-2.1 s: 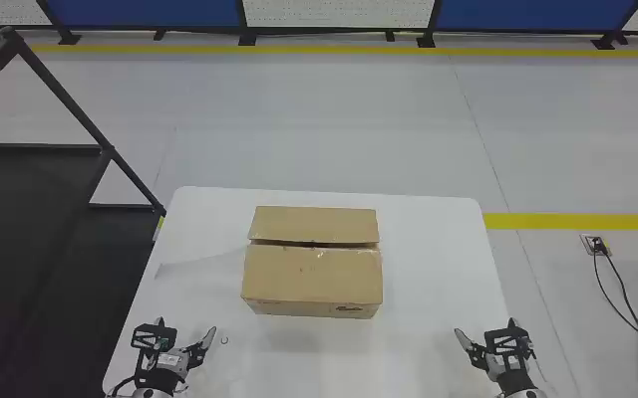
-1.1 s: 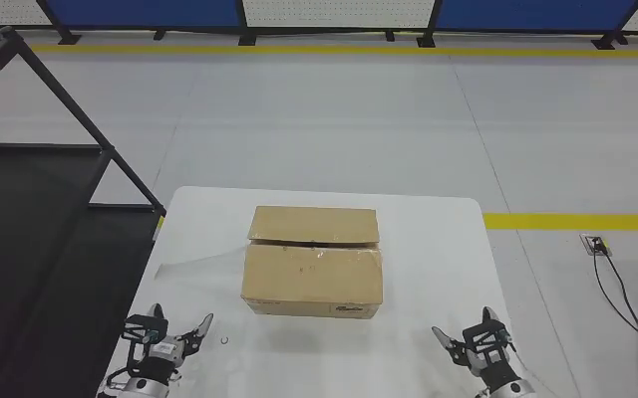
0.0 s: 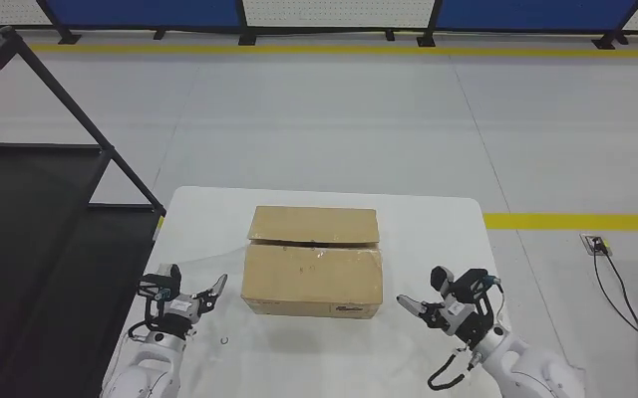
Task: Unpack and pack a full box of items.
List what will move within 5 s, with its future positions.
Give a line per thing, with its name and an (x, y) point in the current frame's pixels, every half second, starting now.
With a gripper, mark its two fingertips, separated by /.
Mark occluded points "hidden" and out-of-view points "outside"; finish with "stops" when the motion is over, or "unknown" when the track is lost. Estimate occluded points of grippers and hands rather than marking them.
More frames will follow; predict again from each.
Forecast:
robot's left gripper: (170, 268)/(228, 278) (181, 266)/(238, 280) (194, 270)/(249, 287) (195, 271)/(250, 289) (180, 270)/(237, 284) (176, 267)/(234, 280) (180, 264)/(235, 286) (204, 292)/(250, 336) (206, 292)/(252, 332) (206, 292)/(252, 332) (202, 289)/(251, 327)
robot's right gripper: (396, 302)/(435, 271) (389, 300)/(423, 269) (373, 290)/(397, 261) (367, 290)/(384, 259) (368, 271)/(387, 252) (380, 290)/(377, 259) (389, 366)/(378, 303) (388, 382)/(375, 321) (389, 369)/(371, 312) (379, 330)/(355, 297) (364, 249)/(347, 264)

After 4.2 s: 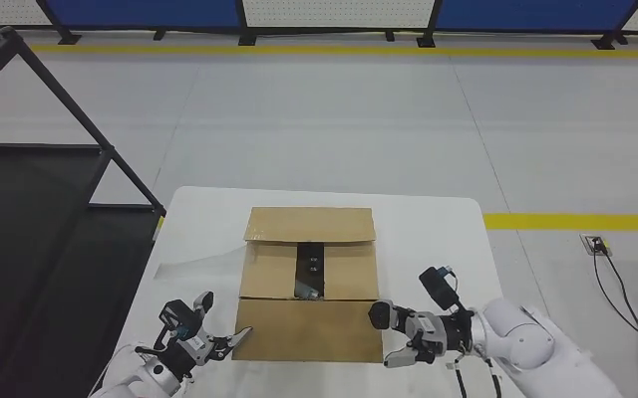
robot's right gripper: (388, 369)/(370, 312) (369, 276)/(347, 275) (359, 251)/(344, 268) (354, 219)/(352, 256) (359, 188)/(349, 224) (348, 170)/(346, 204) (344, 171)/(343, 204) (348, 148)/(352, 186) (345, 149)/(353, 184) (339, 157)/(356, 191) (340, 160)/(359, 195)

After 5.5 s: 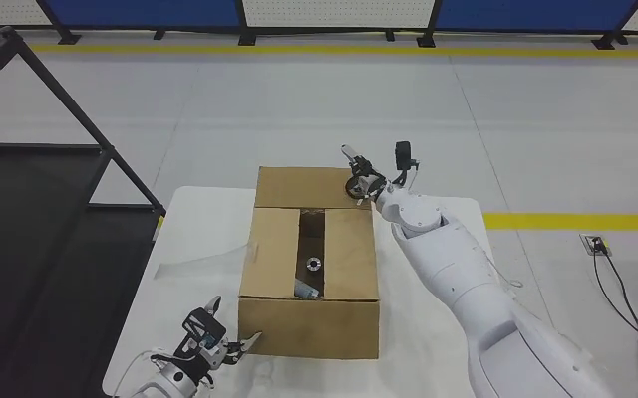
robot's left gripper: (214, 296)/(262, 336) (165, 289)/(225, 315) (160, 286)/(222, 307) (156, 286)/(218, 303) (157, 286)/(219, 307) (154, 287)/(217, 308) (147, 295)/(211, 316) (143, 292)/(208, 312) (120, 300)/(188, 310) (104, 297)/(179, 296) (80, 303)/(169, 301)
robot's right gripper: (343, 146)/(354, 183) (314, 159)/(324, 194) (295, 186)/(313, 216) (280, 212)/(306, 238) (273, 218)/(298, 244) (272, 202)/(290, 232) (255, 184)/(266, 217) (251, 185)/(263, 218) (221, 189)/(240, 220) (209, 190)/(230, 221) (191, 201)/(220, 230)

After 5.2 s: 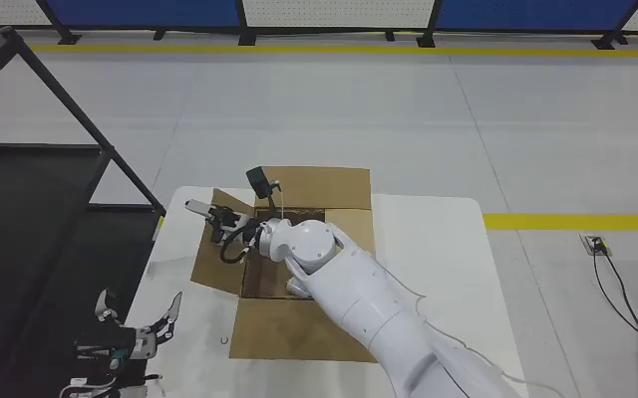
robot's left gripper: (98, 293)/(184, 295) (126, 269)/(202, 277) (126, 272)/(200, 278) (134, 275)/(204, 283) (138, 279)/(207, 289) (131, 280)/(204, 289) (127, 281)/(210, 292) (187, 260)/(261, 292) (240, 237)/(296, 274) (217, 242)/(275, 268) (198, 253)/(255, 270)
robot's right gripper: (188, 203)/(219, 232) (186, 204)/(217, 233) (196, 184)/(219, 213) (248, 165)/(252, 195) (264, 168)/(266, 197) (268, 173)/(271, 203) (276, 182)/(283, 212) (322, 198)/(319, 218) (385, 195)/(359, 213) (383, 195)/(357, 214) (388, 198)/(361, 216)

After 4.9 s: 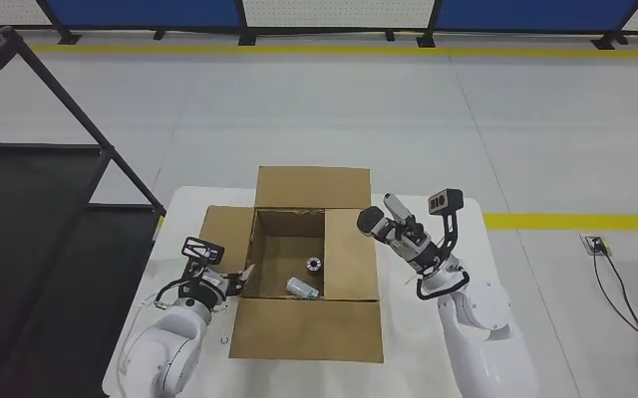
robot's left gripper: (200, 250)/(257, 269) (200, 245)/(260, 264) (260, 236)/(311, 260) (281, 237)/(326, 249) (300, 259)/(337, 264) (316, 257)/(344, 254) (331, 249)/(357, 249) (343, 237)/(373, 245) (371, 233)/(408, 247) (391, 230)/(431, 242) (396, 224)/(438, 234)
robot's right gripper: (388, 198)/(361, 216) (384, 198)/(358, 217) (409, 218)/(373, 230) (414, 244)/(373, 252) (417, 243)/(375, 252) (421, 247)/(378, 256) (425, 254)/(381, 261) (427, 262)/(385, 266) (449, 289)/(404, 285) (449, 287)/(408, 287) (432, 272)/(410, 280)

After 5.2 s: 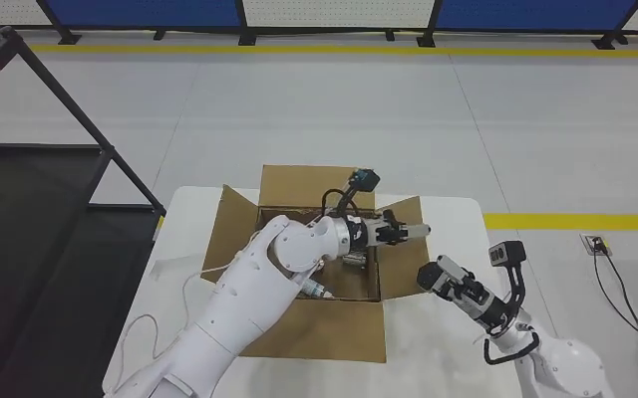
robot's left gripper: (391, 220)/(431, 230) (318, 211)/(353, 224) (280, 221)/(315, 236) (246, 216)/(272, 222) (168, 203)/(169, 199) (154, 212)/(146, 208) (122, 229)/(106, 234) (140, 261)/(119, 279) (143, 261)/(120, 279) (120, 252)/(74, 254) (120, 252)/(74, 254)
robot's right gripper: (441, 259)/(421, 271) (419, 246)/(415, 269) (416, 245)/(413, 271) (397, 252)/(409, 272) (378, 270)/(409, 281) (370, 277)/(404, 284) (329, 275)/(379, 260) (281, 264)/(334, 252) (281, 261)/(333, 255) (289, 264)/(340, 258) (299, 266)/(331, 262)

